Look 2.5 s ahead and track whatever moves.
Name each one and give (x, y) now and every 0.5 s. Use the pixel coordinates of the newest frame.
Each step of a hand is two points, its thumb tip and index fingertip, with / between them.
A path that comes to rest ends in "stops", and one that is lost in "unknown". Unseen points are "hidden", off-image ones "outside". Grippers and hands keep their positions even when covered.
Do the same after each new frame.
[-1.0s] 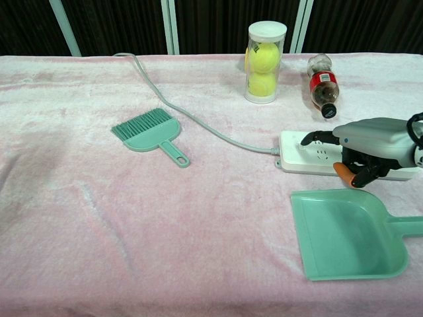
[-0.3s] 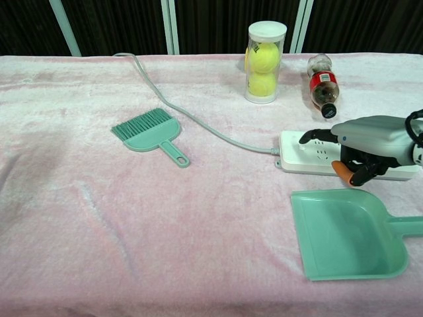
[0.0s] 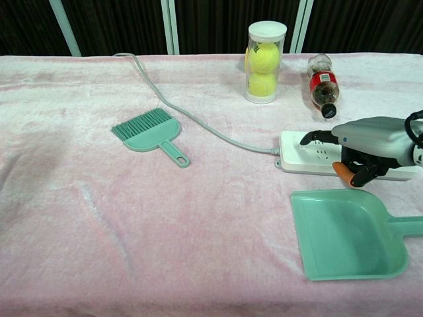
five-fingered robot hand: (335, 164)/(302, 143) (336, 168)/(302, 146) (337, 170)/(302, 147) (336, 153)/(302, 127) outside outside

